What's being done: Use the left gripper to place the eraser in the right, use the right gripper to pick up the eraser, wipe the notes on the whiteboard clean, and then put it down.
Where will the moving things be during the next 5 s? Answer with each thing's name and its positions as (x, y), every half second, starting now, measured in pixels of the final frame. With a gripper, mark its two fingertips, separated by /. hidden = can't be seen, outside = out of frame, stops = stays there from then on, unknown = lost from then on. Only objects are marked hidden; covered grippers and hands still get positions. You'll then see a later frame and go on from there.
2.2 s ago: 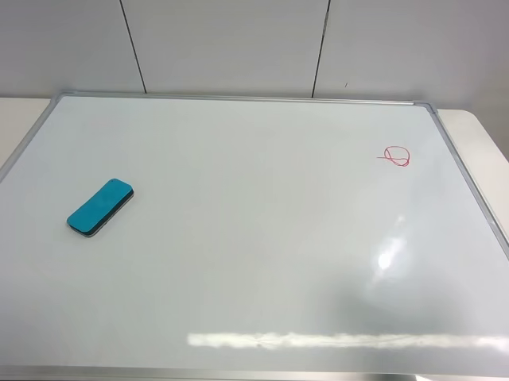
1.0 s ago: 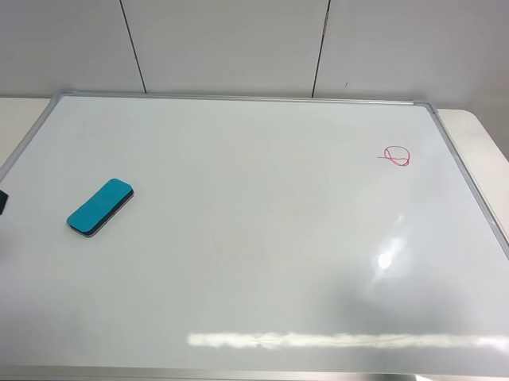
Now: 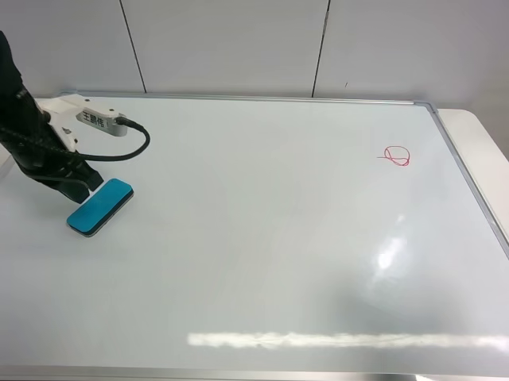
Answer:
blue whiteboard eraser: (100, 207) (102, 207) (141, 205) (207, 217) (305, 235) (362, 238) (374, 234) (386, 231) stops
left gripper: (97, 187)/(100, 183) (111, 202)/(114, 198) (142, 208)/(146, 204) (205, 225)/(209, 221) (305, 245)/(309, 241) (332, 227)/(337, 223) (288, 182)/(292, 178) (243, 138)/(246, 133) (107, 100)/(109, 94) outside outside

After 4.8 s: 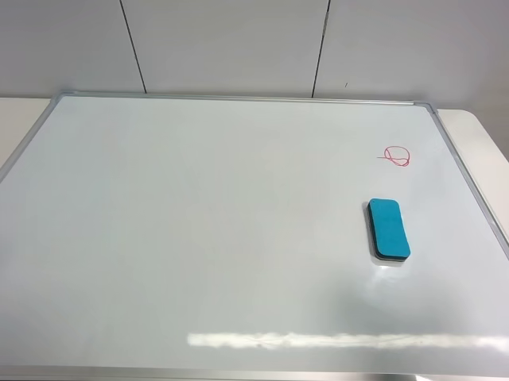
right gripper: outside outside outside outside outside outside outside (455, 155)/(502, 169) (397, 195)/(466, 205) (364, 217)/(433, 223) (356, 222)/(422, 227)

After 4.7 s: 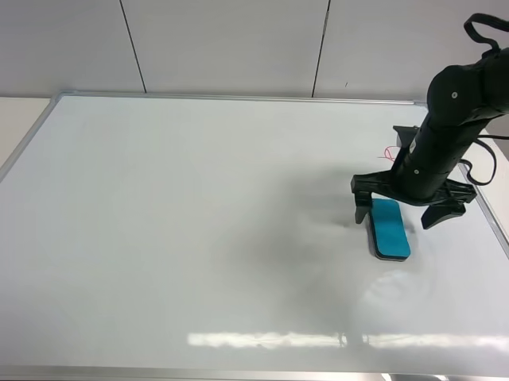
blue whiteboard eraser: (389, 229) (389, 229) (389, 229) (391, 231) (392, 223) (387, 184) (389, 164) (410, 160) (418, 155) (413, 147) (407, 138)
right gripper: (358, 222)/(425, 227) (355, 222)/(420, 228) (355, 230)/(420, 234) (367, 232)/(414, 235) (375, 224)/(408, 226) (372, 185)/(402, 188) (374, 164)/(402, 168) (395, 160)/(423, 165) (403, 155)/(431, 160) (398, 147)/(426, 151) (392, 138)/(420, 142)

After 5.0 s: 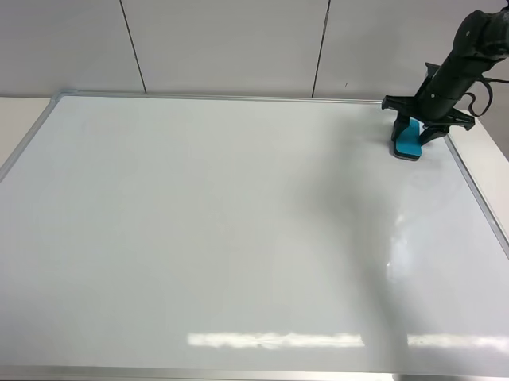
blue whiteboard eraser: (408, 140) (393, 116) (400, 149) (416, 207) (431, 227) (446, 240) stops
right gripper: (394, 140)/(421, 144) (376, 118)/(407, 119) (381, 152)/(416, 153) (397, 209)/(434, 211) (387, 215)/(440, 218) outside outside outside outside outside outside

